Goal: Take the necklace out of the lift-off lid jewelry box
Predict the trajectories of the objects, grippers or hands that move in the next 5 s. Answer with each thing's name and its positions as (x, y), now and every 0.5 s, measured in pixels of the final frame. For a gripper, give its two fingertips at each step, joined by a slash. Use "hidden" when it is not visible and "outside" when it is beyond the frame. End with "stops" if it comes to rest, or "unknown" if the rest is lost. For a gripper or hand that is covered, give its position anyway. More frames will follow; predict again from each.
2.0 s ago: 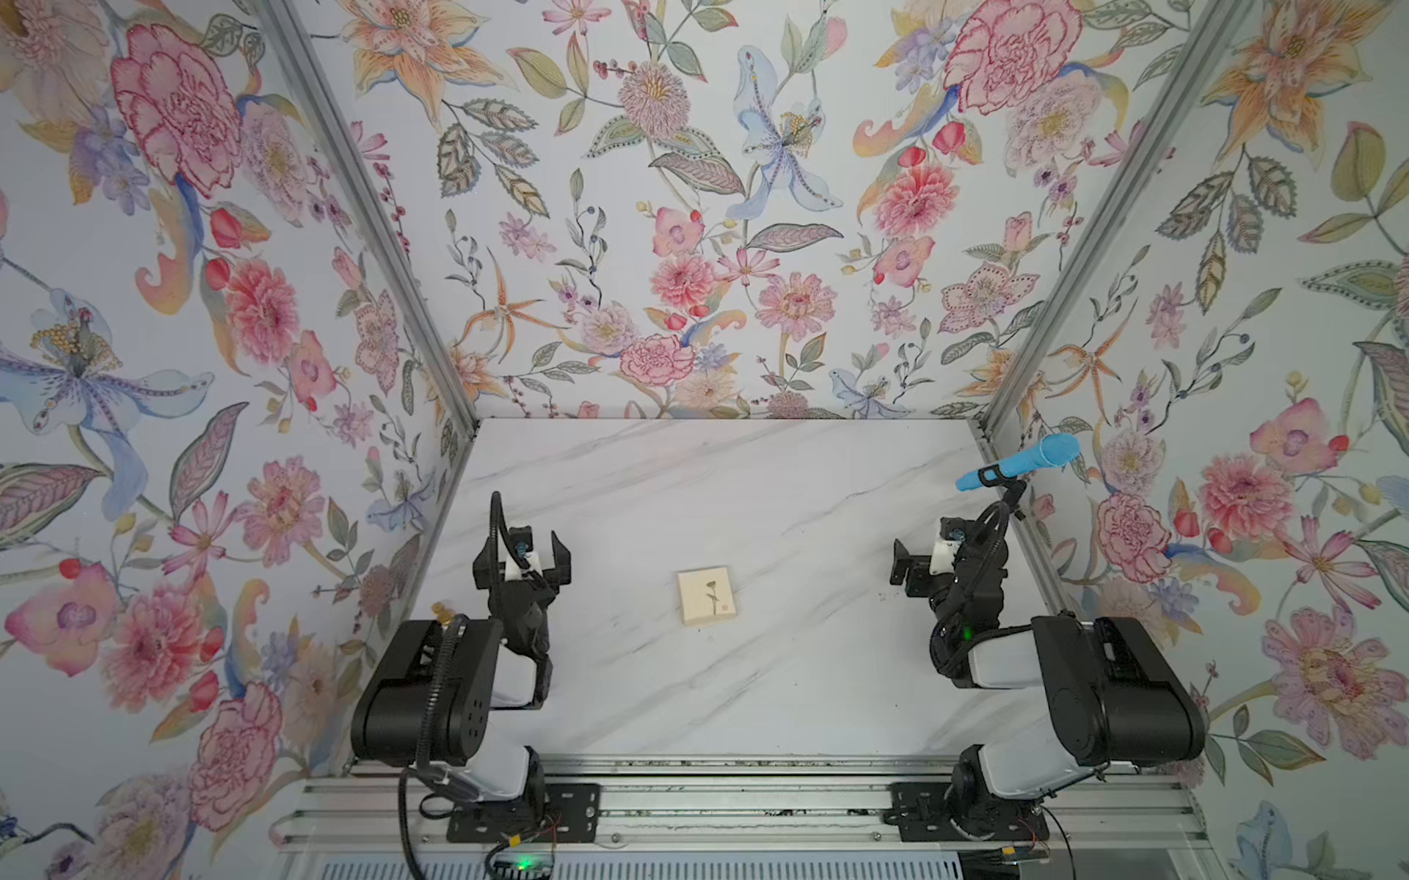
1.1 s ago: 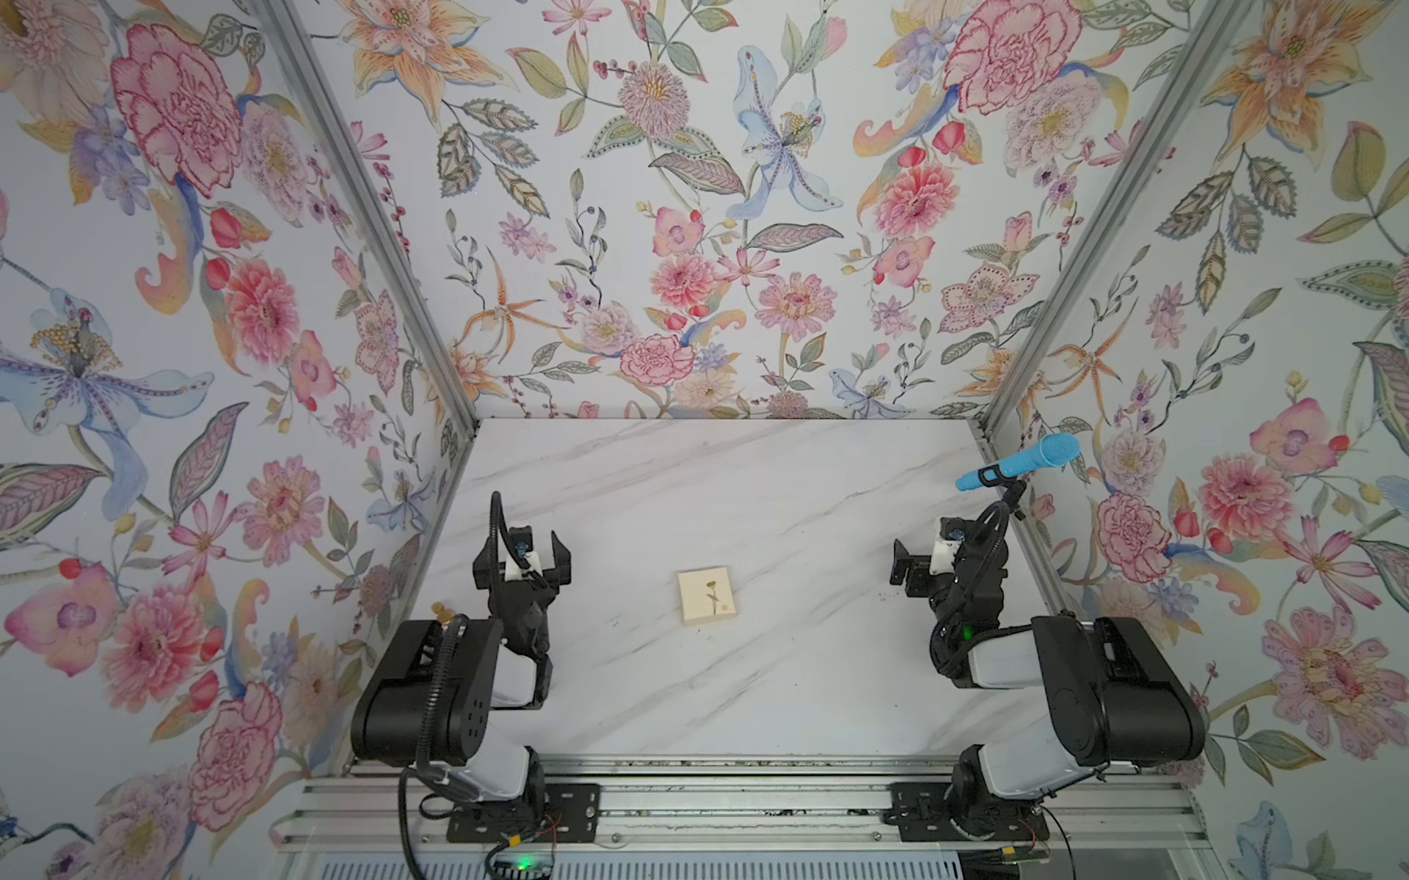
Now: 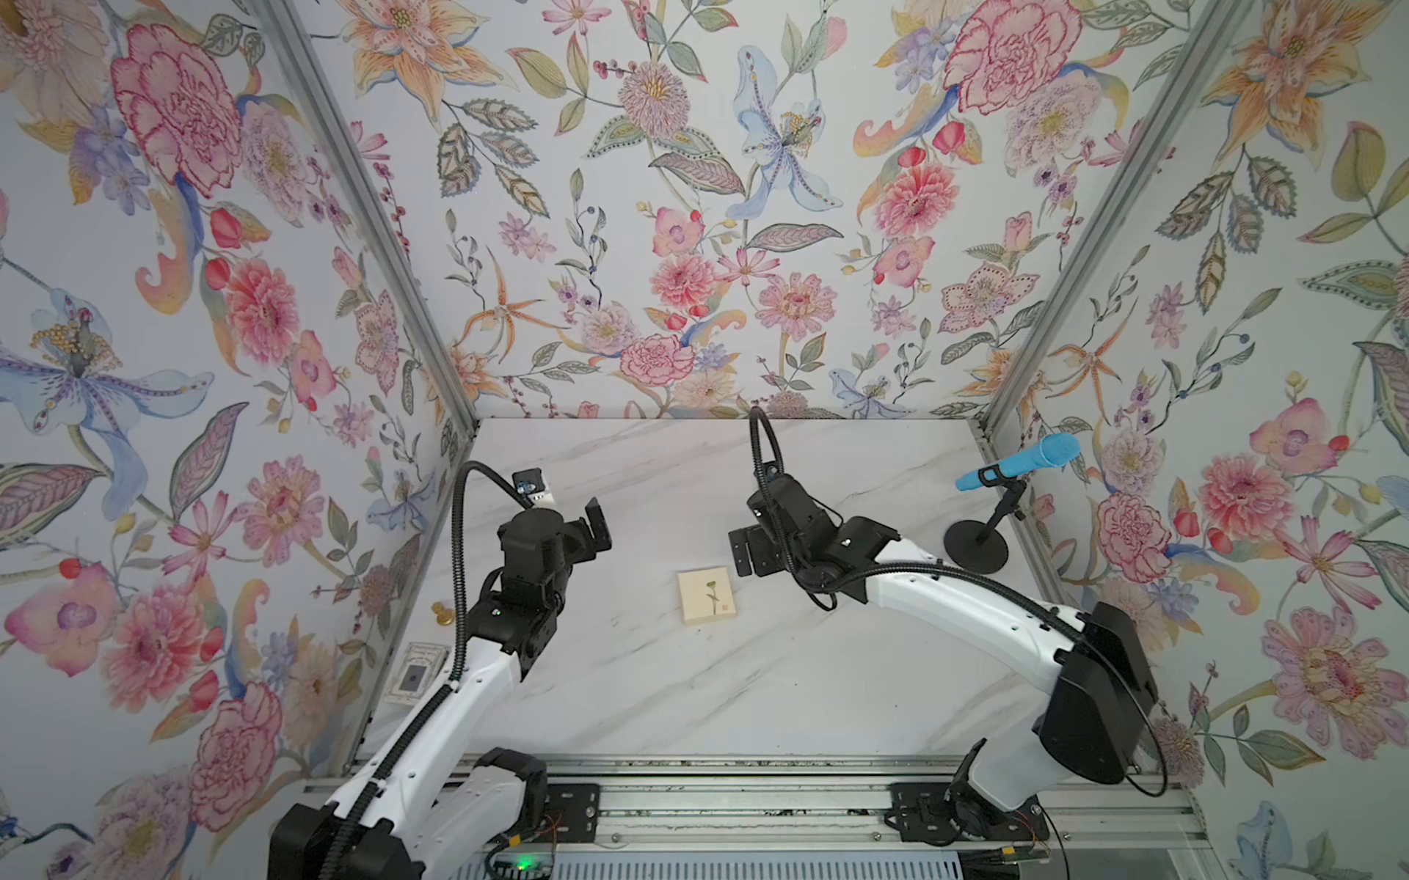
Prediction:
cream box lid with flower print: (704, 594) (704, 594) (704, 594) (704, 594) (707, 595) (714, 594) (737, 582) (765, 573) (767, 581) stops
cream jewelry box base: (707, 598) (707, 598) (707, 598) (707, 598) (708, 599) (714, 599) (737, 586) (765, 578) (767, 585) stops
robot's left gripper: (536, 514)/(596, 502) (540, 542)/(599, 530) (545, 545)/(603, 534) (545, 546)/(603, 534) (544, 546)/(602, 534) (561, 548)/(617, 541) (609, 562)/(661, 574) (688, 592)/(734, 634) (710, 575)/(755, 621) stops
robot's right gripper: (739, 541)/(795, 525) (690, 582)/(742, 567) (677, 588)/(729, 577) (677, 592)/(729, 581) (680, 596)/(724, 587) (689, 594)/(731, 583) (707, 579)/(749, 566) (735, 571)/(776, 554) (734, 582)/(774, 563) stops

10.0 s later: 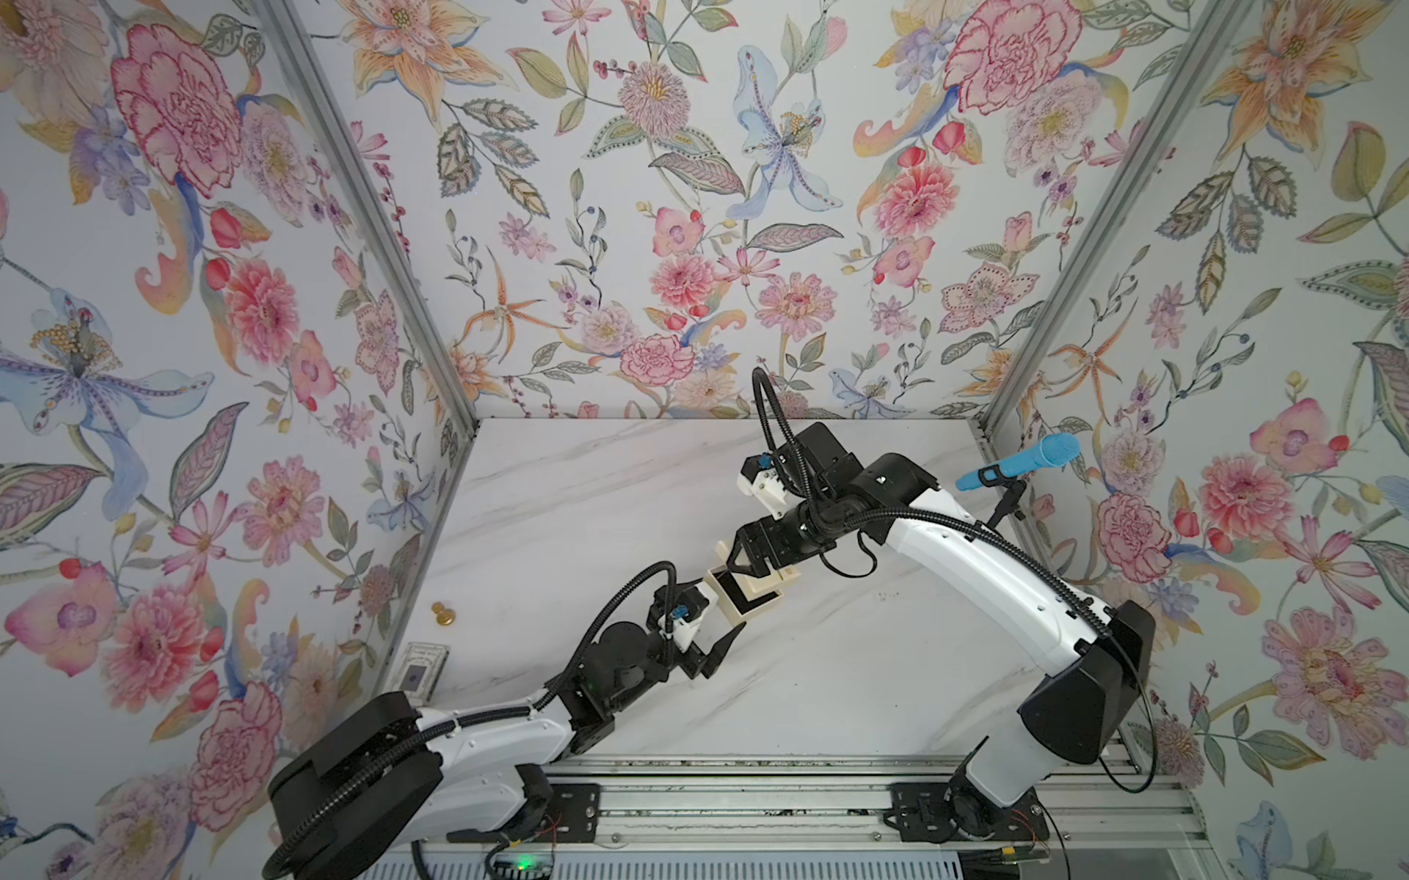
cream box lid with flower print: (760, 563) (799, 548) (825, 571) stops
robot's left gripper: (706, 583)/(742, 622) (699, 590)/(736, 629) (698, 590)/(735, 629) (698, 590)/(735, 629) (698, 590)/(735, 629) (698, 590)/(735, 629) (698, 590)/(735, 629) (690, 588)/(735, 632) (659, 560)/(705, 576) (679, 579)/(710, 586) (701, 582)/(725, 587)
robot's right gripper: (730, 566)/(769, 551) (787, 535)/(829, 531) (802, 574)/(842, 571) (805, 562)/(852, 559) (768, 559)/(798, 553) (745, 580)/(764, 574) (751, 581)/(753, 580) (756, 572)/(757, 572) (762, 566)/(763, 565) (757, 571)/(765, 570) (741, 582)/(752, 580)

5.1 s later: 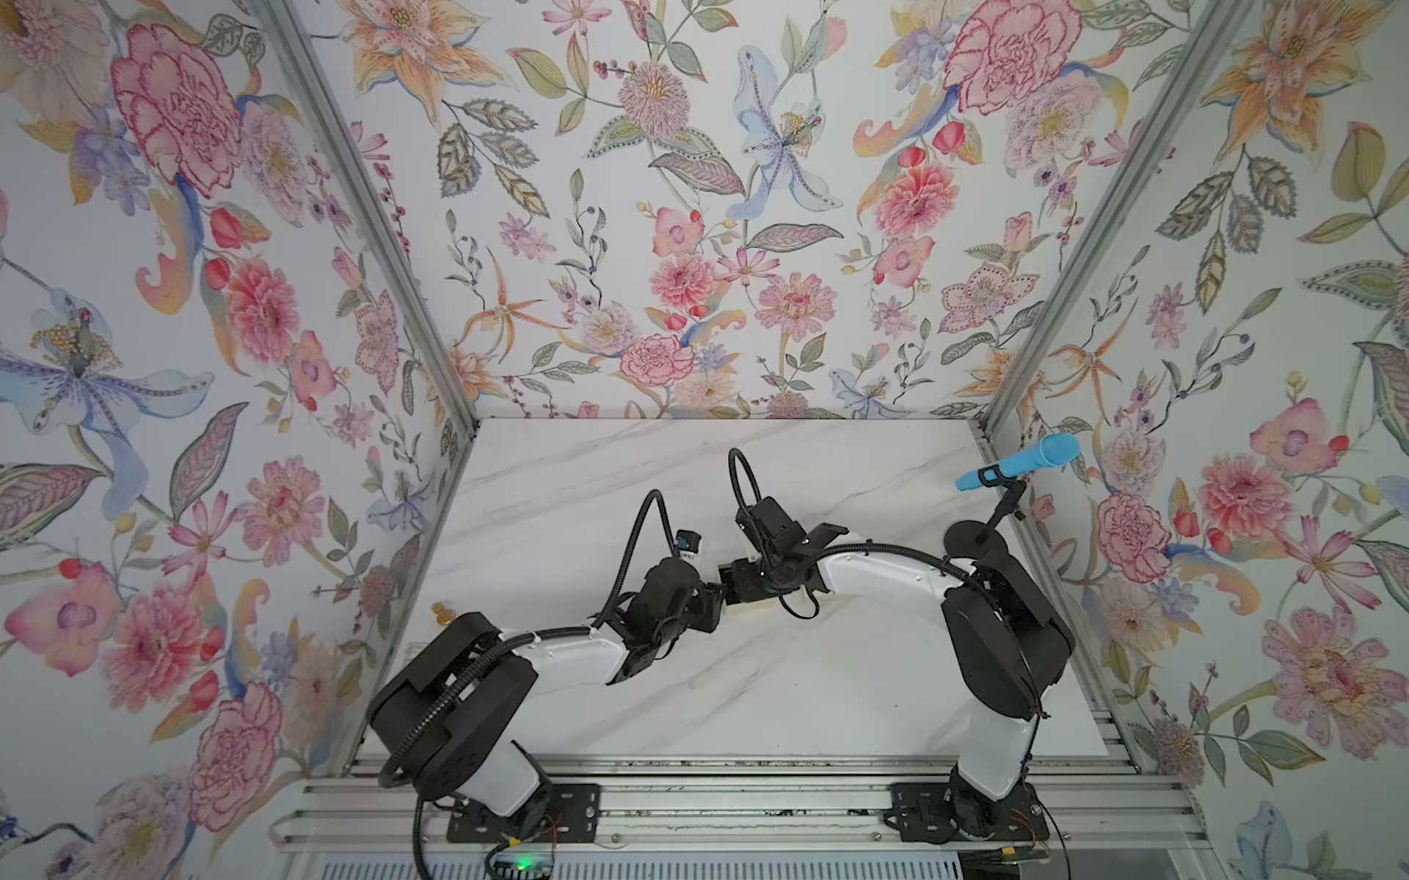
robot's right gripper: (737, 586)/(749, 584) (727, 590)/(747, 586) (727, 588)/(740, 586) (734, 584)/(735, 584) (735, 572)/(736, 571) (736, 581)/(737, 580) (735, 584)/(736, 583) (745, 563)/(746, 563) stops

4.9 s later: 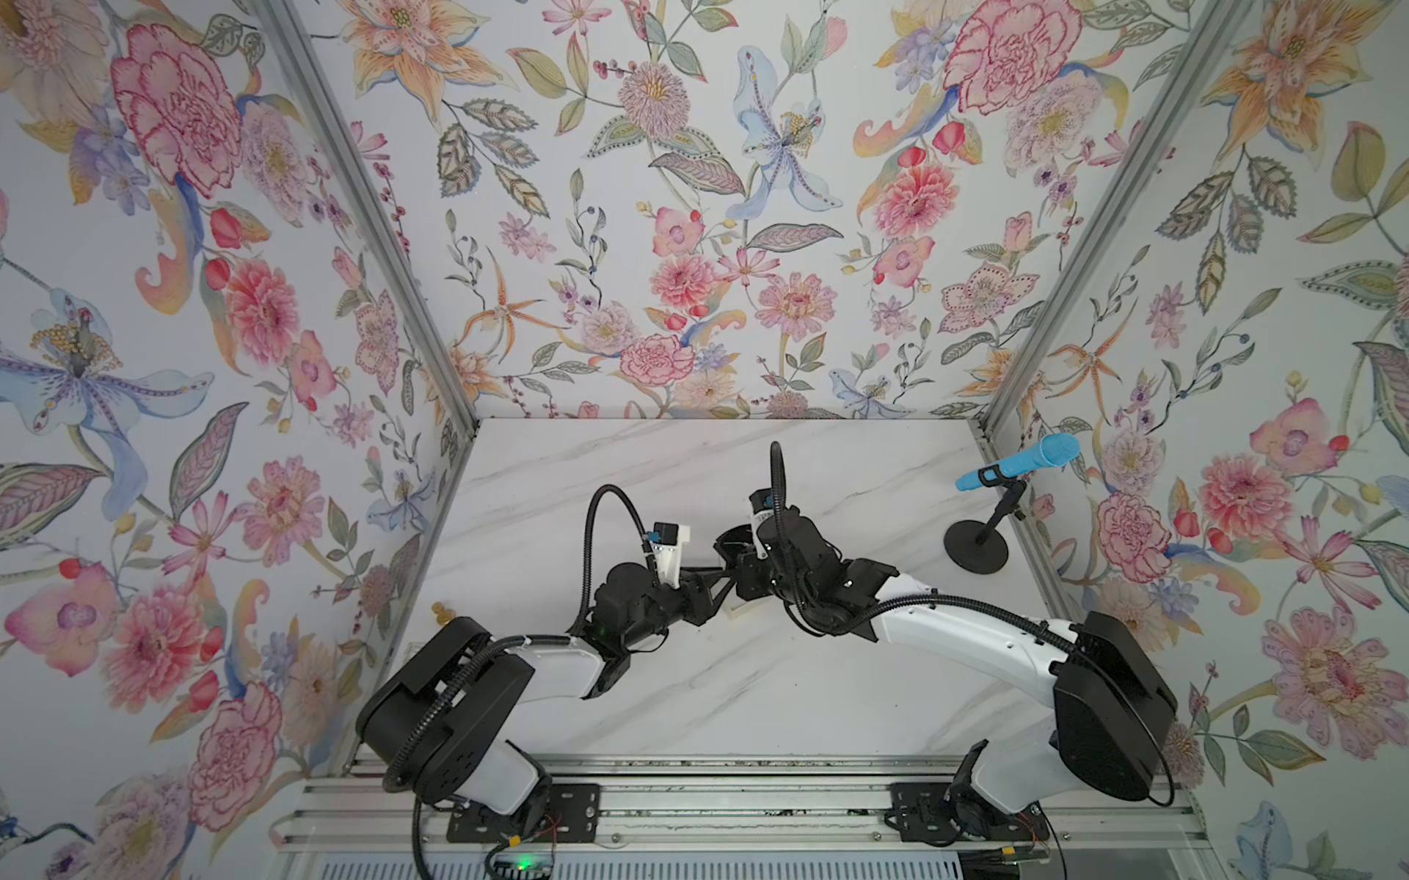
robot's right gripper: (736, 558)/(737, 558) (731, 562)/(732, 562) (727, 561)/(730, 560) (737, 544)/(755, 540) (757, 547)/(773, 545) (765, 552)/(783, 555) (742, 553)/(754, 558) (745, 549)/(750, 551) (751, 551)/(754, 552) stops

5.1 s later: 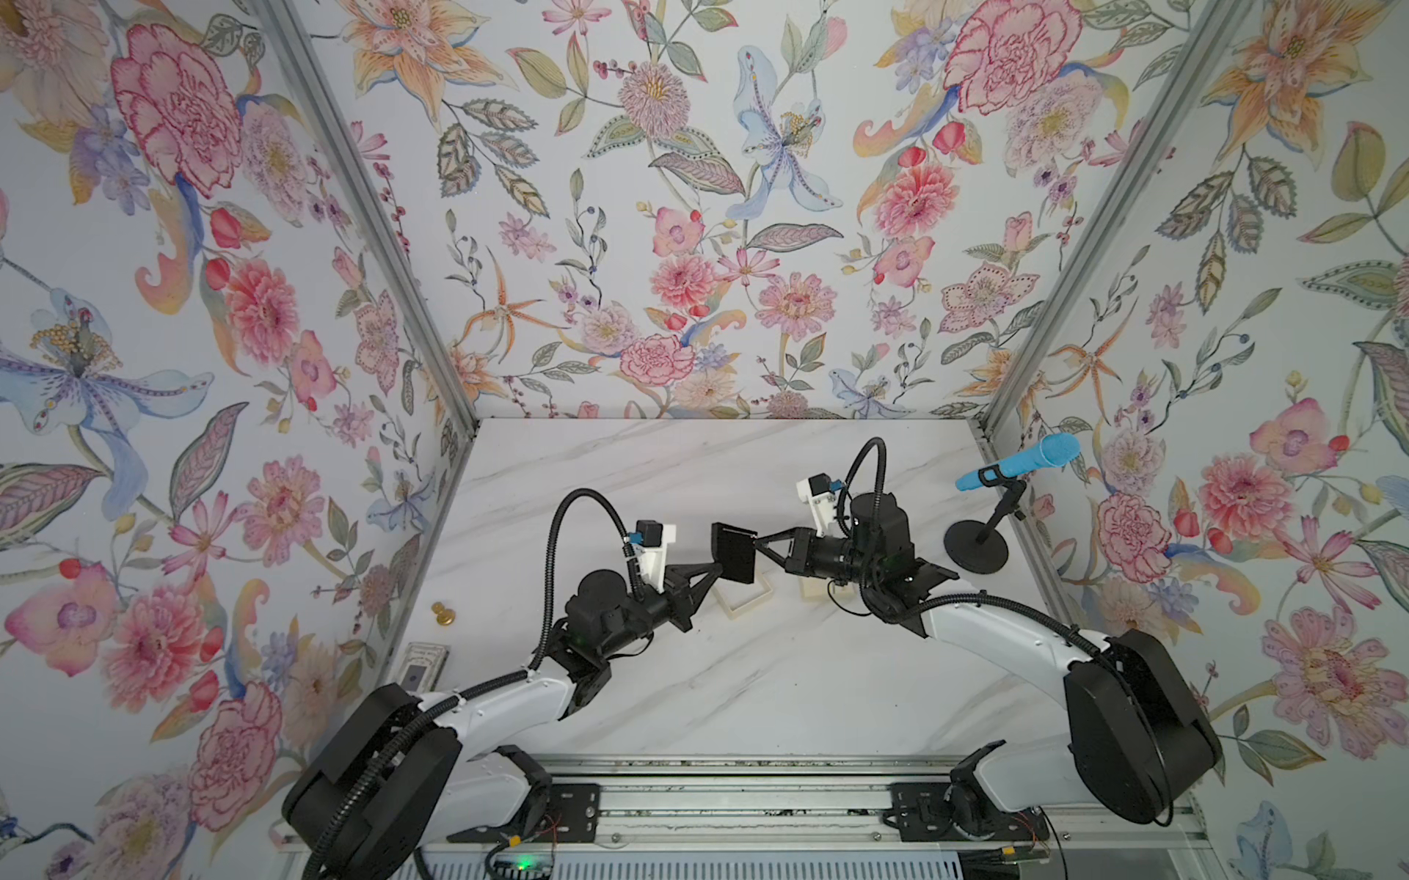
black square foam insert: (733, 552) (737, 554) (740, 561) (740, 568) (738, 572) (730, 569) (719, 565) (709, 561) stops
thin silver necklace: (746, 537) (746, 533) (746, 526) (749, 517) (756, 505) (772, 473) (777, 466) (773, 475) (766, 496) (764, 508) (764, 508)
robot's left gripper: (719, 567)/(720, 568) (720, 568)/(720, 568) (721, 575)/(721, 576) (720, 584)/(721, 585) (719, 585)/(719, 586) (712, 585)/(713, 585) (701, 578)/(702, 579) (696, 576)/(697, 577) (687, 577)/(688, 578) (680, 574)/(681, 574) (692, 573)/(693, 573)
robot's right gripper: (756, 544)/(756, 544) (756, 524)/(757, 524) (760, 504)/(761, 504) (764, 485)/(765, 485) (771, 465)/(772, 465) (780, 431)/(781, 431) (783, 408)/(784, 408) (777, 443)/(777, 443) (767, 480)/(772, 481) (760, 503)/(777, 505) (730, 540)/(751, 543)

